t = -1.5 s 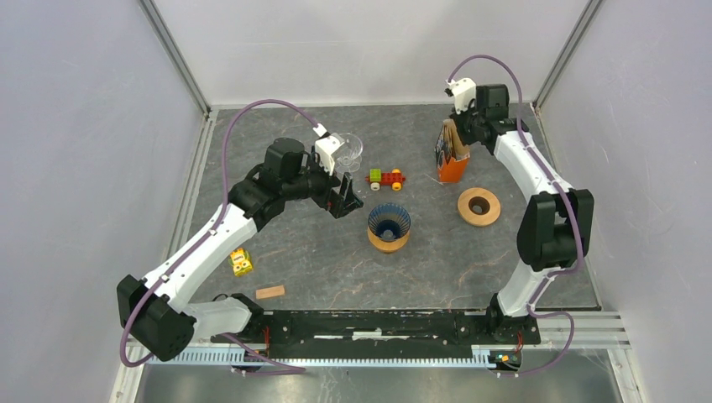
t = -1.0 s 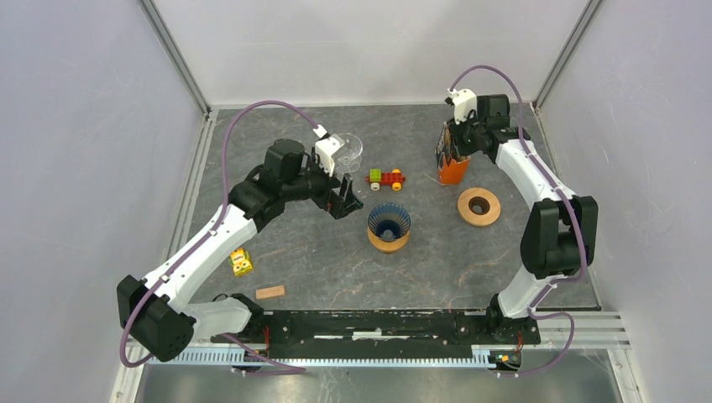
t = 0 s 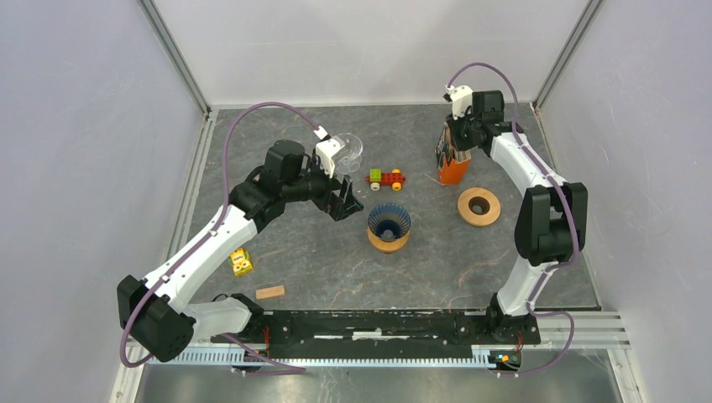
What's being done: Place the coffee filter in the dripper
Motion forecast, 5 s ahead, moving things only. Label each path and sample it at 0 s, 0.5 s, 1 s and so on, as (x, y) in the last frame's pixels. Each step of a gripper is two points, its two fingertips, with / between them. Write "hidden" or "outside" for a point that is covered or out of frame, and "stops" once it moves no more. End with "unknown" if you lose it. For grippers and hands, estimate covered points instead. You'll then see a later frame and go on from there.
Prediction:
white paper coffee filter: (458, 149) (458, 149) (458, 149) (458, 147) (462, 135) (449, 133) (422, 150) (390, 189) (390, 192) (390, 198) (389, 202)
robot's left gripper: (343, 187)/(362, 206) (343, 187)/(362, 206) (343, 188)/(362, 207) (343, 188)/(362, 207) (343, 187)/(362, 206) (343, 168)/(364, 189) (352, 158)/(368, 185) (361, 170)/(370, 198) (369, 191)/(370, 199) (371, 191)/(371, 191) (369, 197)/(369, 197)
robot's right gripper: (454, 142)/(458, 140) (456, 138)/(459, 136) (455, 140)/(457, 139) (456, 135)/(456, 135) (463, 122)/(463, 122) (475, 116)/(475, 116) (429, 147)/(429, 147) (405, 180)/(405, 180) (405, 183)/(405, 183) (406, 188)/(406, 188) (405, 190)/(405, 187)

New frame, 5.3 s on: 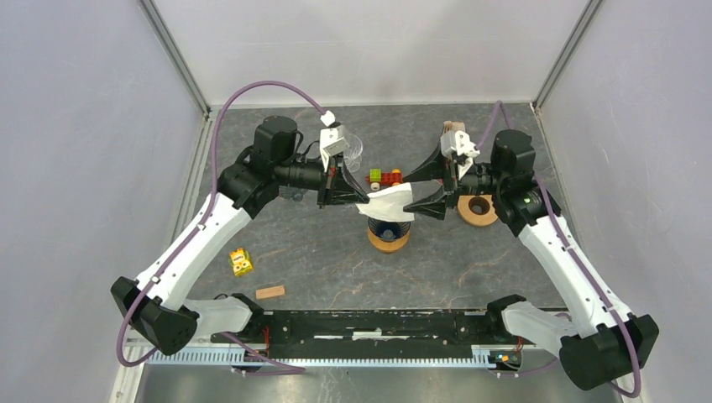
robot's left gripper: (369, 199)/(369, 199) (370, 207)/(370, 207) (372, 206)/(372, 206) (373, 205)/(373, 205) (373, 200)/(374, 206) (356, 179)/(359, 204) (366, 187)/(366, 208) (371, 188)/(371, 203) (373, 189)/(374, 202) (379, 192)/(379, 199) (379, 195)/(379, 195)
robot's right gripper: (403, 207)/(402, 180) (395, 212)/(394, 192) (391, 208)/(389, 196) (390, 206)/(389, 199) (389, 200)/(389, 200) (400, 191)/(400, 191) (402, 189)/(402, 189) stops

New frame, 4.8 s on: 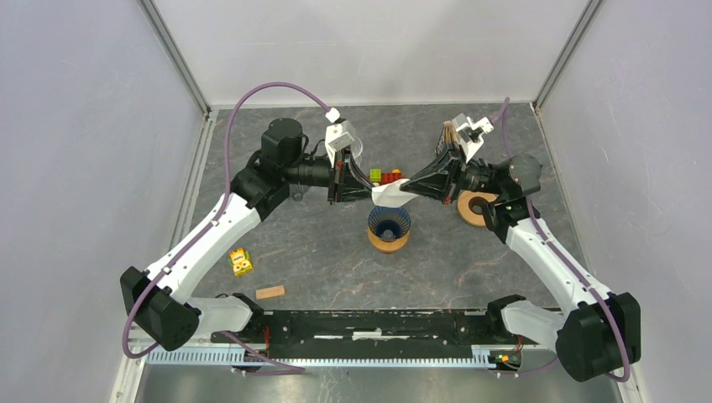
white paper coffee filter: (393, 194) (391, 198) (390, 199) (391, 197) (393, 197) (388, 186) (381, 172) (375, 140) (380, 143) (381, 148) (383, 150)
robot's left gripper: (380, 194)/(380, 195) (376, 197)/(376, 197) (377, 196)/(377, 196) (378, 191)/(379, 197) (380, 183)/(381, 192) (381, 187)/(381, 189) (376, 183)/(376, 183) (368, 134)/(368, 134) (377, 138)/(377, 138) stops
robot's right gripper: (401, 184)/(401, 184) (401, 186)/(401, 184) (402, 188)/(401, 183) (403, 186)/(403, 186) (404, 186)/(404, 186) (404, 186)/(404, 186) (404, 167)/(413, 146) (383, 151)/(403, 121) (371, 155)/(392, 125) (375, 151)/(396, 124) (375, 151)/(396, 124)

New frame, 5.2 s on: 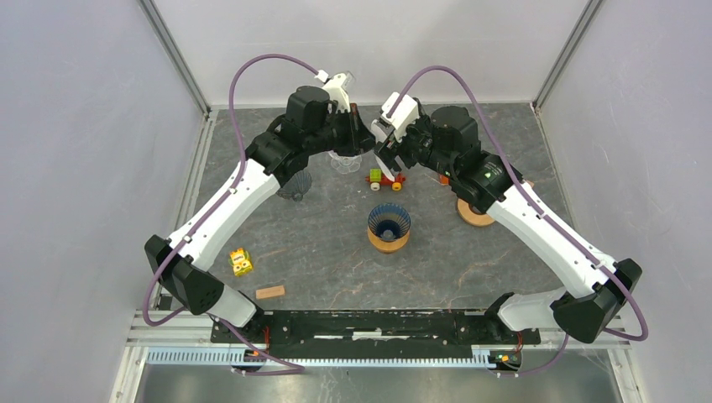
white paper coffee filter: (384, 150) (384, 151) (385, 154) (387, 153) (392, 151) (397, 146) (392, 148) (389, 148) (388, 147) (391, 147) (398, 148)
robot's left gripper: (379, 142)/(379, 142) (380, 143)/(380, 143) (380, 144)/(380, 144) (383, 145)/(383, 145) (380, 144)/(384, 145) (378, 140)/(394, 141) (382, 138)/(385, 139) (384, 138)/(384, 138) (379, 137)/(379, 137) (375, 136)/(384, 138) (373, 144)/(391, 148)
robot's right gripper: (376, 150)/(397, 123) (382, 145)/(403, 121) (386, 142)/(404, 122) (388, 146)/(398, 134) (394, 136)/(394, 136) stops

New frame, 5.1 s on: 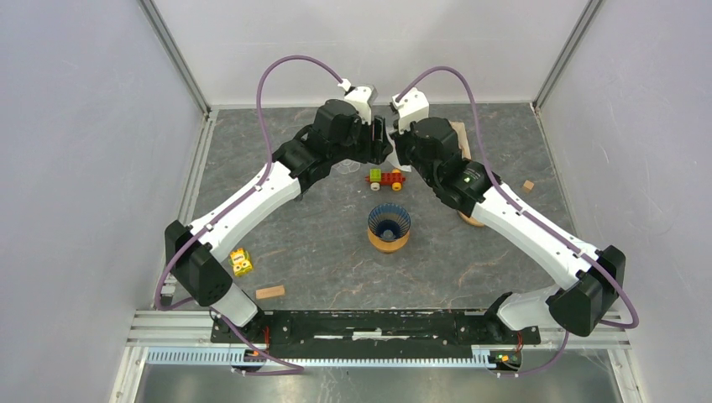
white paper coffee filter: (399, 148) (395, 149) (391, 150) (387, 150) (386, 152) (386, 154) (385, 156) (386, 160) (387, 165) (386, 171) (386, 176)
robot's left gripper: (374, 144)/(392, 148) (373, 143)/(393, 146) (371, 144)/(391, 147) (377, 146)/(386, 147) (384, 147)/(384, 147) (386, 147)/(386, 147) (386, 150)/(386, 150) (388, 153)/(388, 153) (392, 158)/(392, 158) (389, 164)/(389, 164) (389, 170)/(389, 170)
robot's right gripper: (398, 134)/(398, 134) (399, 138)/(399, 138) (398, 139)/(398, 139) (397, 140)/(397, 140) (398, 141)/(398, 141) (394, 141)/(397, 139) (388, 142)/(403, 134) (392, 139)/(409, 131) (389, 144)/(407, 128) (390, 151)/(404, 133) (389, 155)/(397, 141)

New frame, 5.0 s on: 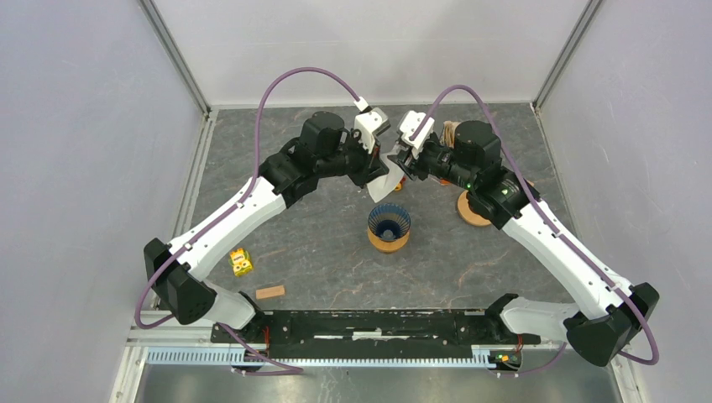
white paper coffee filter: (386, 176) (388, 178) (389, 176) (389, 173) (389, 169) (387, 168) (388, 168) (389, 168) (390, 164) (393, 161) (396, 161)
robot's left gripper: (389, 170)/(389, 170) (390, 171)/(390, 171) (388, 168)/(389, 170) (385, 167)/(388, 170) (386, 169)/(386, 169) (386, 171)/(386, 171) (383, 168)/(383, 168) (381, 165)/(381, 165) (385, 162)/(385, 162) (383, 157)/(383, 157) (382, 156)/(382, 156)
robot's right gripper: (389, 155)/(397, 141) (391, 156)/(395, 148) (393, 153)/(393, 153) (399, 148)/(399, 148) (399, 152)/(415, 133) (396, 155)/(412, 135) (400, 156)/(405, 148) (401, 155)/(401, 155) (398, 159)/(408, 148) (404, 152)/(404, 152) (404, 152)/(404, 152)

